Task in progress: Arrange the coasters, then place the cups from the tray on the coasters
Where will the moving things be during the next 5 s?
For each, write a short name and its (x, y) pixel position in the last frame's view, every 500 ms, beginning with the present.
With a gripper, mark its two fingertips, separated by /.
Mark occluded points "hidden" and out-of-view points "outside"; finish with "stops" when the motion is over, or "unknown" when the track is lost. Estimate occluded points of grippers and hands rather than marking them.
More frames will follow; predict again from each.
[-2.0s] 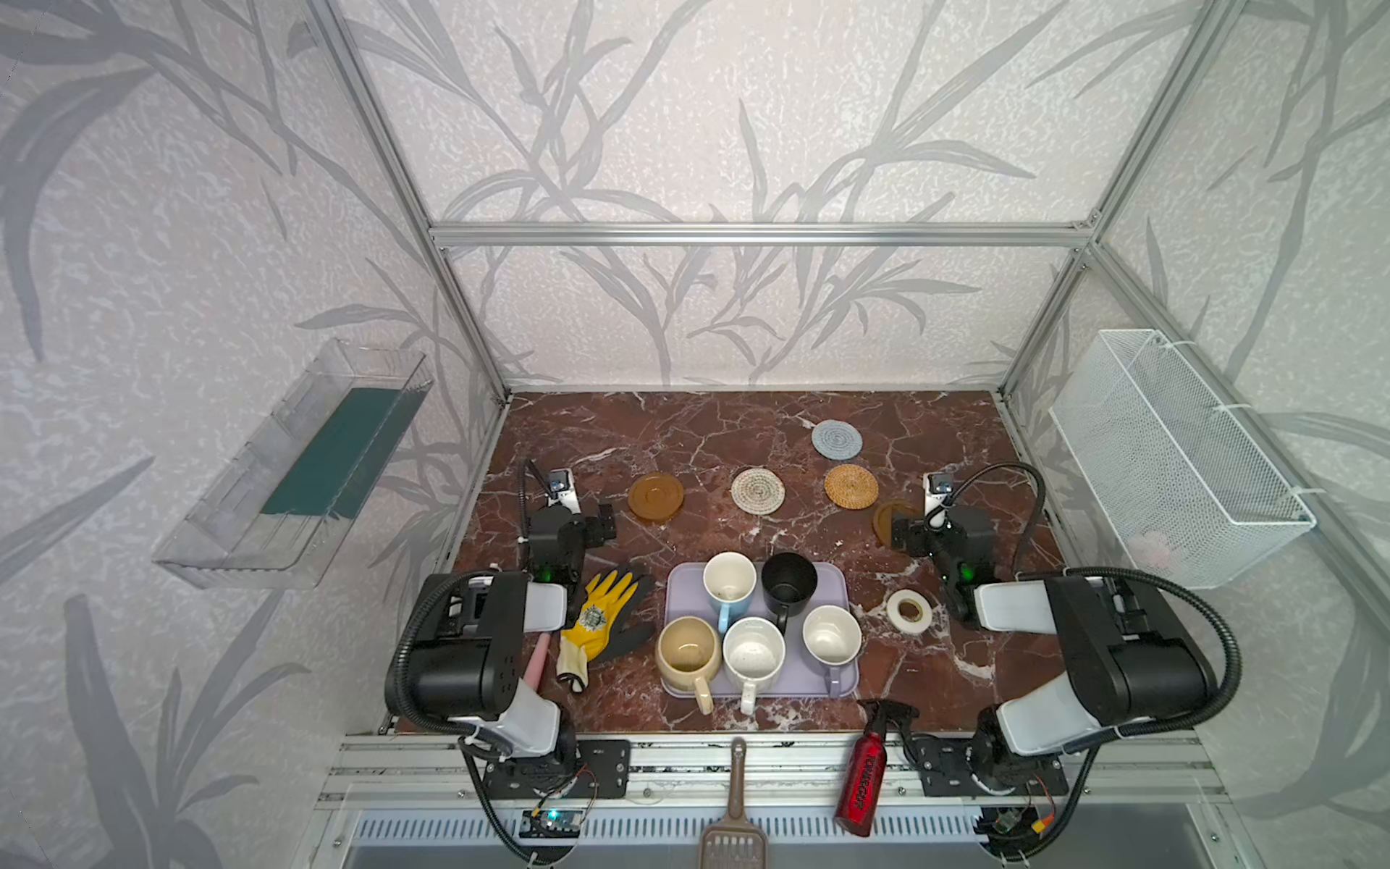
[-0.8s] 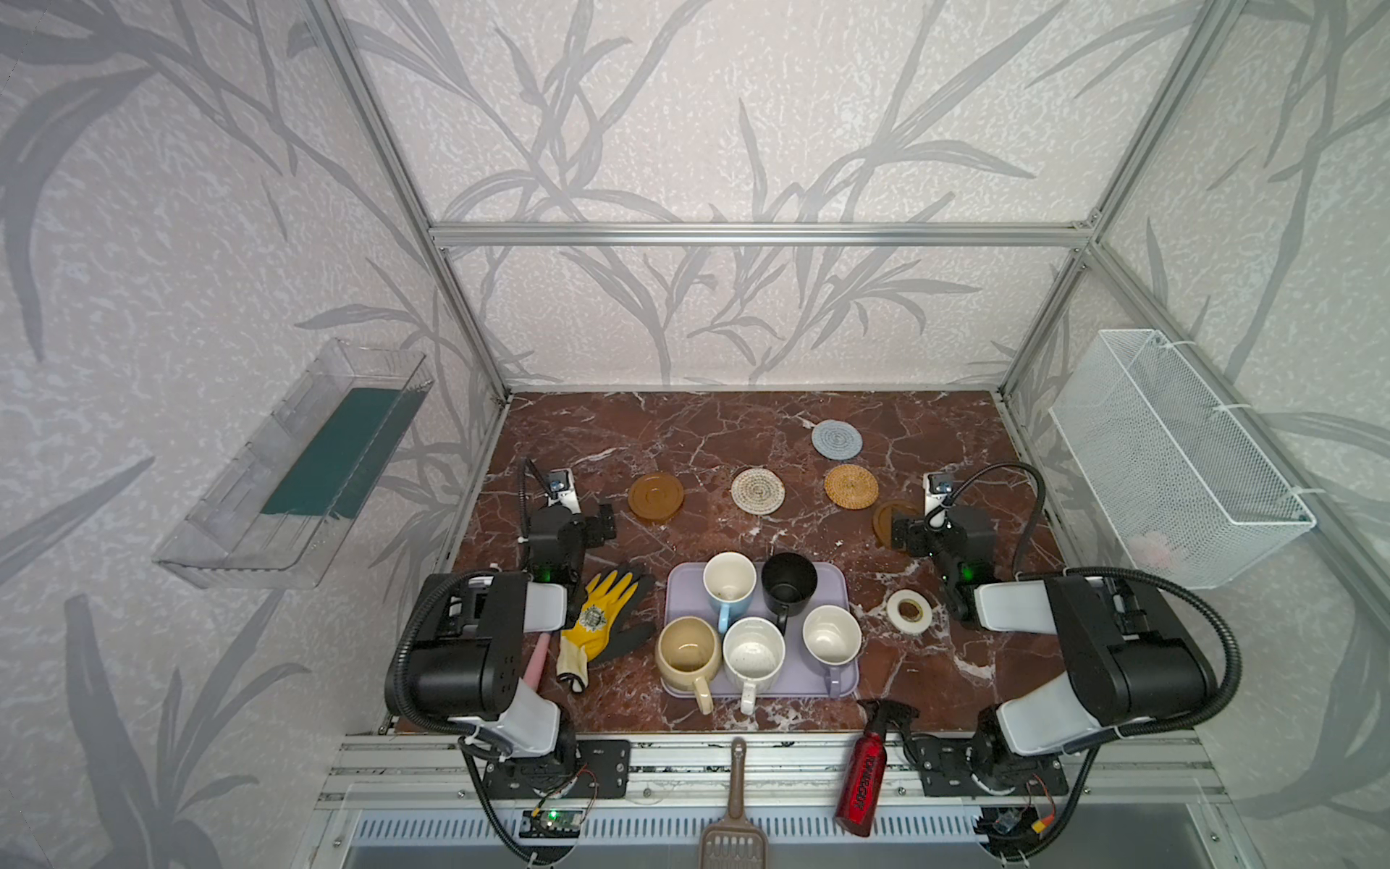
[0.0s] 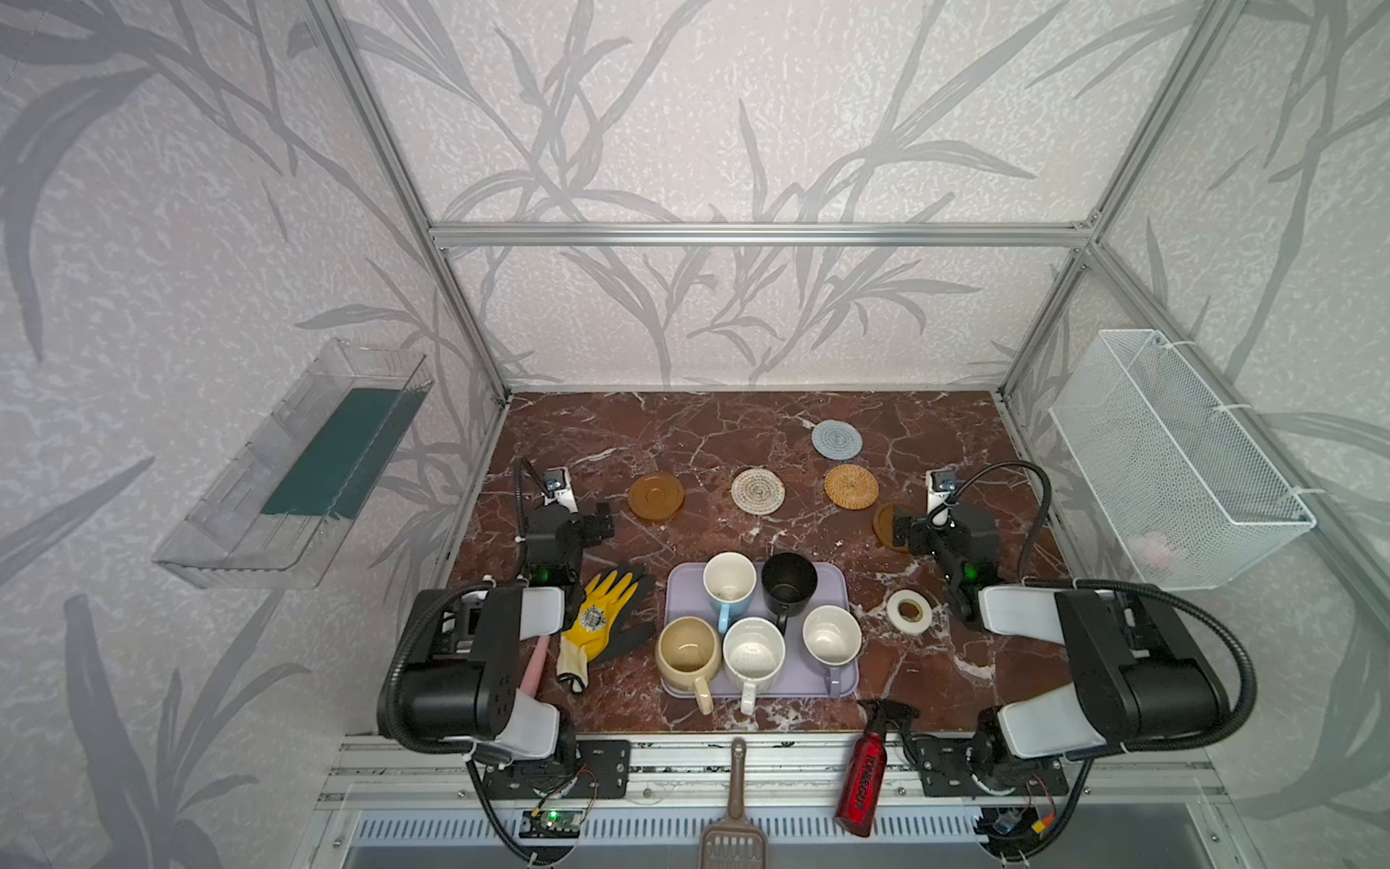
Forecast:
robot's left gripper: (546, 504)/(599, 497) (529, 474)/(584, 459) (562, 490)/(604, 463) (602, 495)/(647, 475) (618, 505)/(655, 495) (622, 507)/(652, 500) (622, 505)/(643, 501) (611, 513)/(633, 508) (602, 506)/(641, 497) (649, 466)/(699, 454) (703, 462)/(742, 455)
robot's right gripper: (895, 507)/(949, 502) (905, 473)/(959, 476) (867, 478)/(914, 482) (819, 487)/(864, 485) (802, 496)/(845, 493) (799, 500)/(842, 496) (799, 505)/(842, 501) (799, 507)/(843, 502) (801, 510)/(845, 505) (811, 502)/(856, 501) (808, 479)/(850, 483)

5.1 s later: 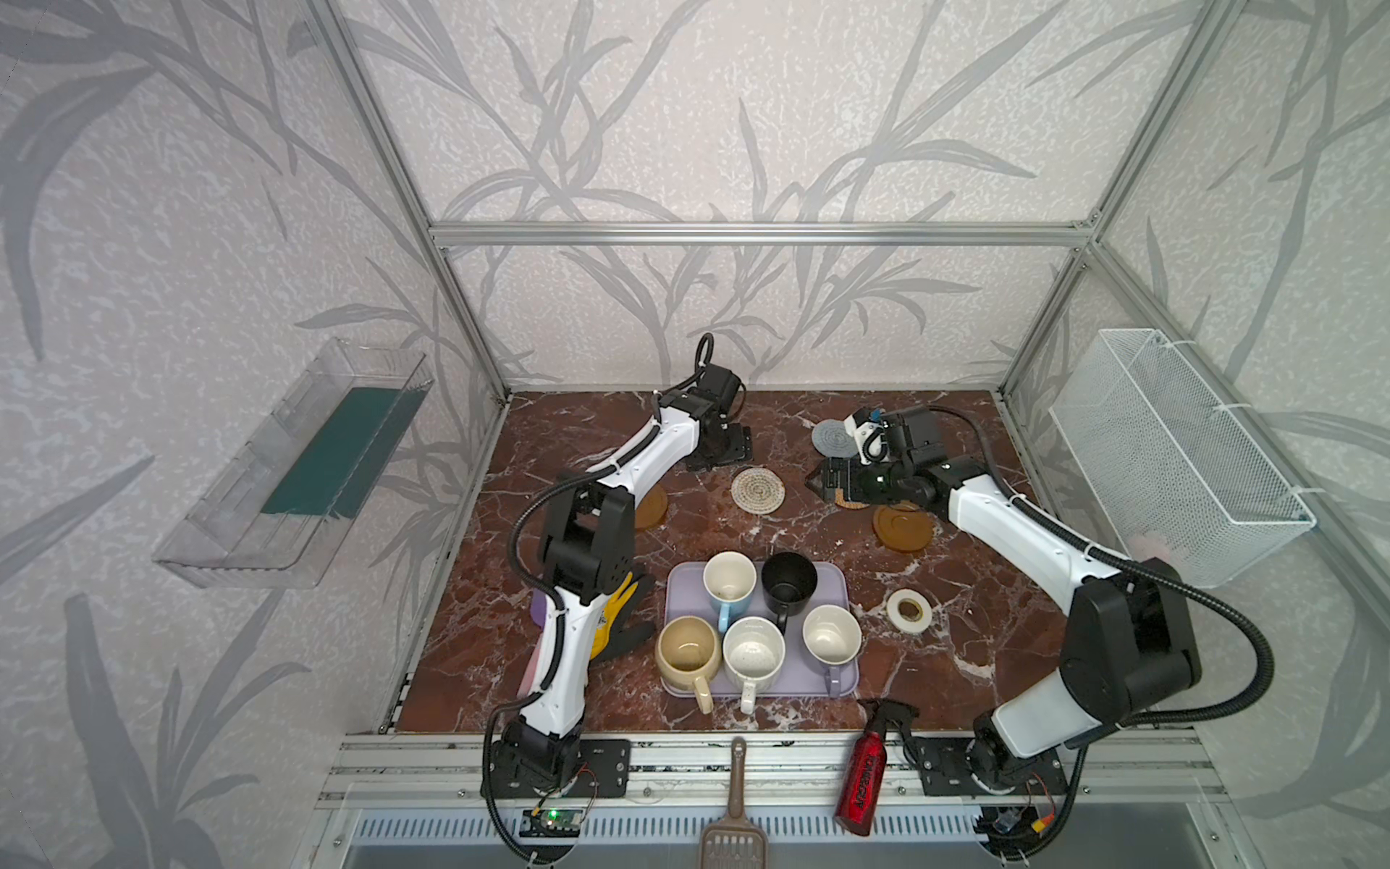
cream speckled coaster: (756, 491) (756, 491) (756, 491) (748, 496) (728, 508) (716, 507) stops
robot's left gripper: (710, 462)/(748, 456) (730, 474)/(757, 472) (731, 482)/(753, 482) (723, 488)/(738, 488) (700, 497)/(715, 498) (679, 495)/(693, 497) (677, 498)/(693, 499) (677, 499)/(697, 500) (675, 471)/(700, 471) (653, 463)/(709, 460) (680, 451)/(733, 443)
robot's right gripper: (806, 482)/(848, 486) (807, 497)/(849, 499) (808, 499)/(850, 500) (807, 498)/(850, 501) (797, 502)/(840, 502) (798, 505)/(842, 505) (799, 506)/(843, 506) (802, 503)/(847, 503) (812, 499)/(859, 499) (818, 497)/(865, 499) (828, 458)/(870, 464)

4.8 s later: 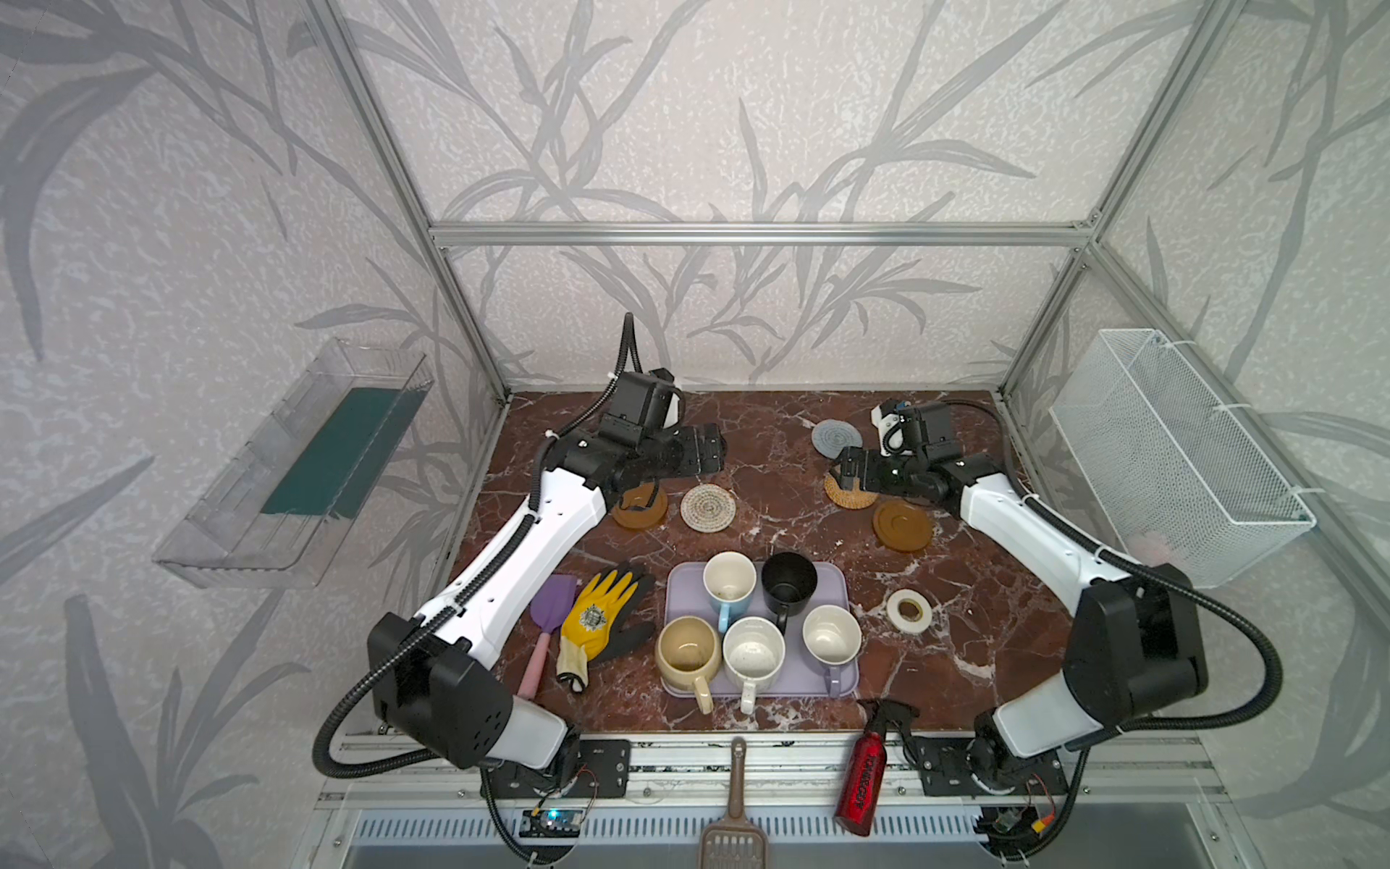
blue-grey coaster: (836, 439) (836, 439) (836, 439) (836, 439) (807, 448) (790, 477) (772, 503) stops
robot's left gripper: (673, 455)/(726, 447) (688, 460)/(739, 452) (699, 465)/(747, 456) (706, 470)/(753, 460) (707, 473)/(754, 462) (696, 488)/(743, 476) stops
robot's right gripper: (829, 469)/(875, 475) (817, 450)/(857, 456) (803, 435)/(839, 439) (798, 431)/(832, 433) (776, 448)/(803, 446) (761, 483)/(785, 479) (744, 505)/(767, 504) stops

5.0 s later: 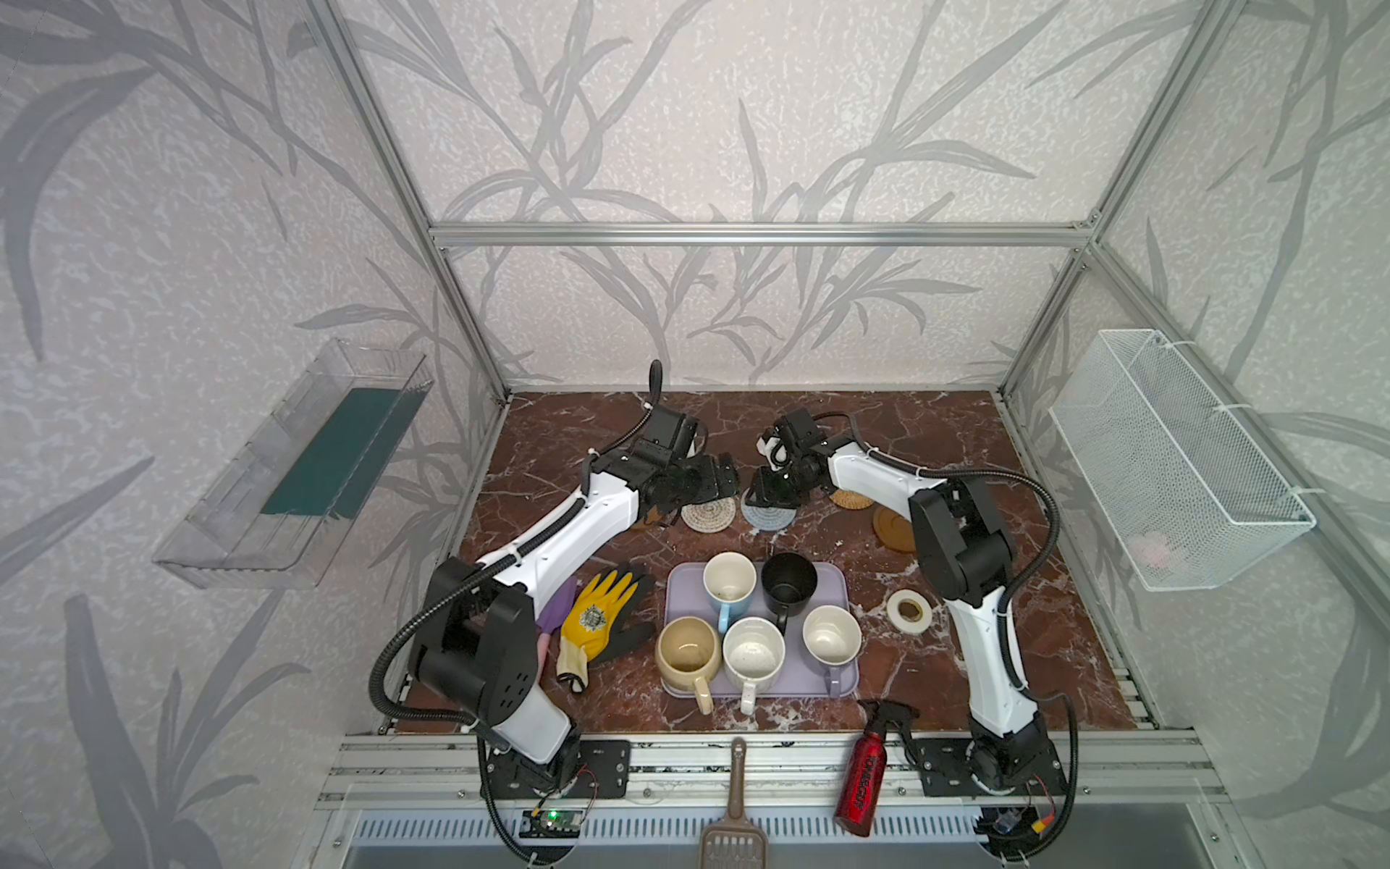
tan woven coaster: (851, 487) (851, 487) (851, 487) (851, 487) (851, 487) (851, 487) (851, 487) (842, 493) (833, 500) stops
robot's left gripper: (690, 494)/(739, 480) (703, 474)/(751, 460) (726, 480)/(774, 470) (752, 485)/(801, 478) (759, 481)/(808, 474) (766, 479)/(815, 473) (769, 477)/(817, 471) (758, 471)/(805, 465) (750, 476)/(797, 467) stops
robot's right gripper: (744, 502)/(761, 503) (745, 474)/(787, 474) (784, 479)/(833, 474) (827, 483)/(872, 484) (832, 489)/(870, 489) (831, 488)/(860, 488) (834, 490)/(861, 488) (824, 496)/(848, 492) (813, 507)/(836, 502) stops

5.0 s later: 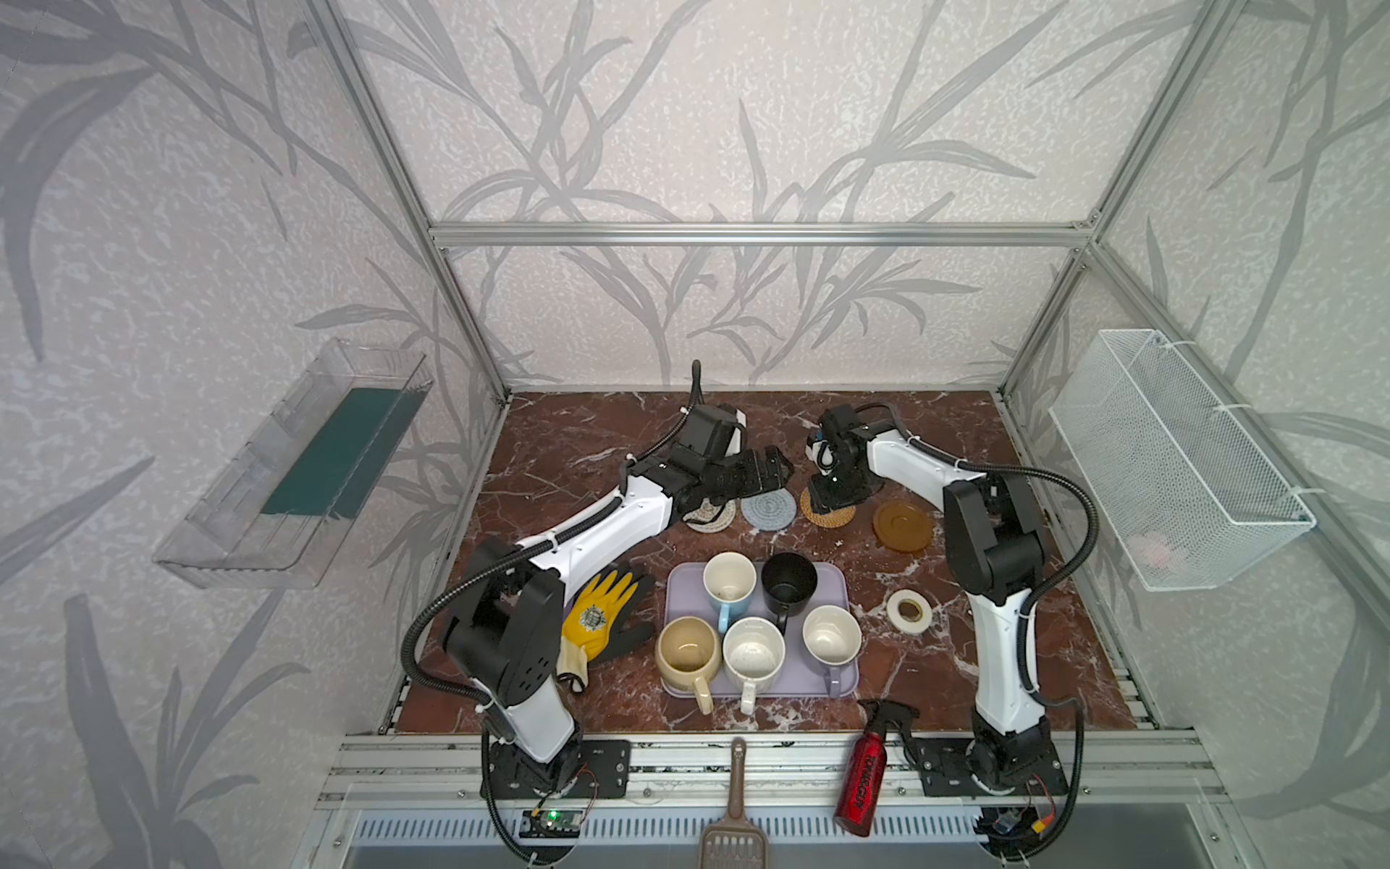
robot's left gripper: (749, 484)/(794, 470) (747, 482)/(792, 468) (738, 481)/(785, 470) (777, 496)/(827, 494) (791, 506)/(842, 507) (800, 499)/(851, 500) (800, 500)/(851, 501) (811, 497)/(863, 498) stops
robot's right gripper: (811, 511)/(833, 506) (809, 504)/(838, 498) (825, 495)/(876, 491) (878, 517)/(931, 528) (903, 524)/(945, 537) (907, 536)/(936, 546) (905, 533)/(931, 541) (905, 529)/(928, 536) (906, 522)/(926, 528) stops

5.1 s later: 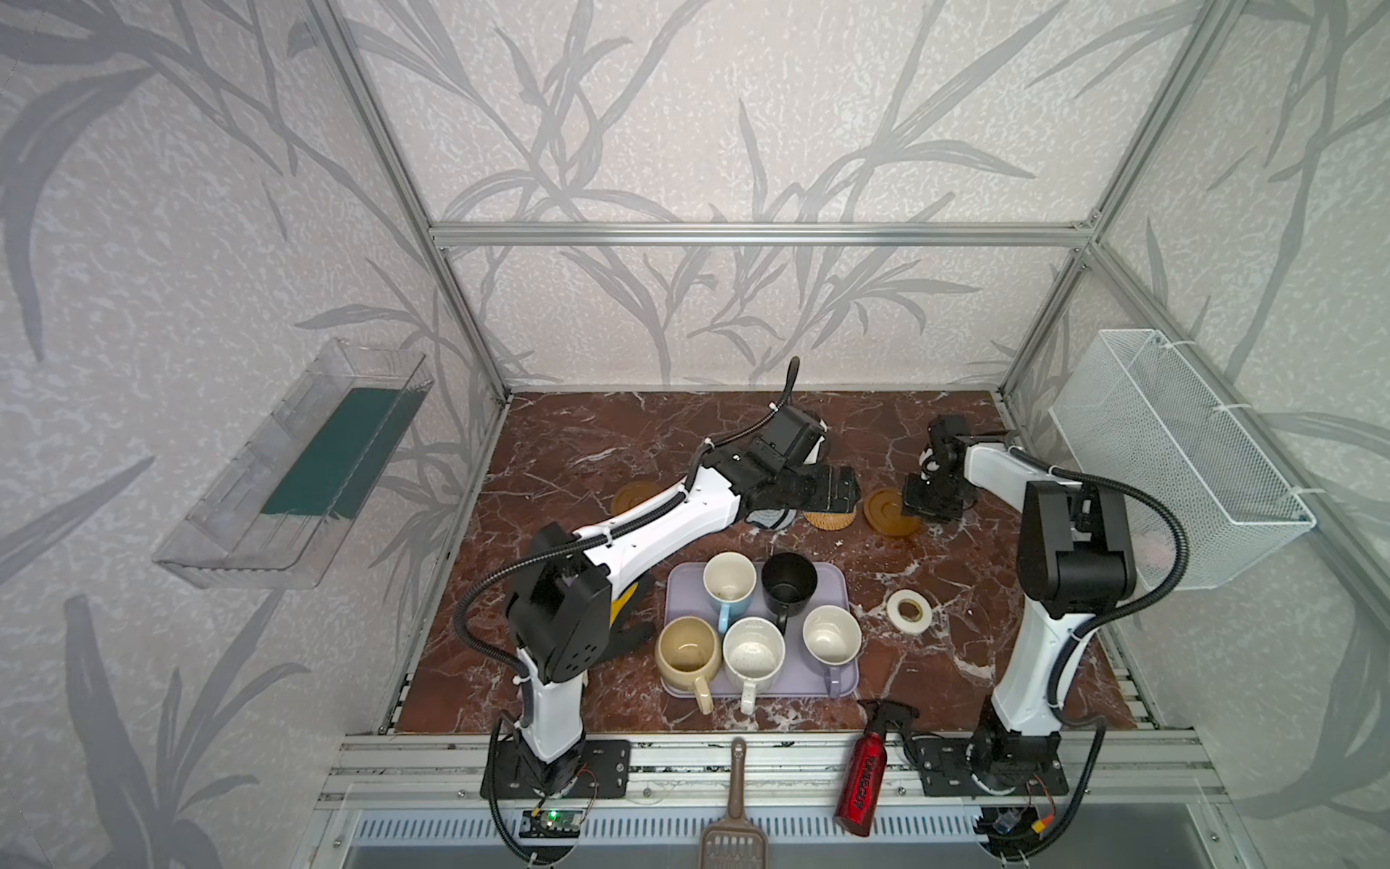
robot's left gripper: (809, 494)/(861, 496) (809, 495)/(861, 496) (806, 496)/(858, 497) (779, 482)/(835, 486) (726, 527)/(778, 532) (711, 577)/(745, 580) (710, 603)/(736, 605) (718, 610)/(734, 612) stops
robot's right gripper: (903, 513)/(921, 519) (903, 508)/(921, 513) (900, 504)/(926, 511) (897, 471)/(949, 485) (896, 469)/(942, 481) (874, 500)/(910, 507) (837, 549)/(878, 539) (827, 556)/(869, 544) stops

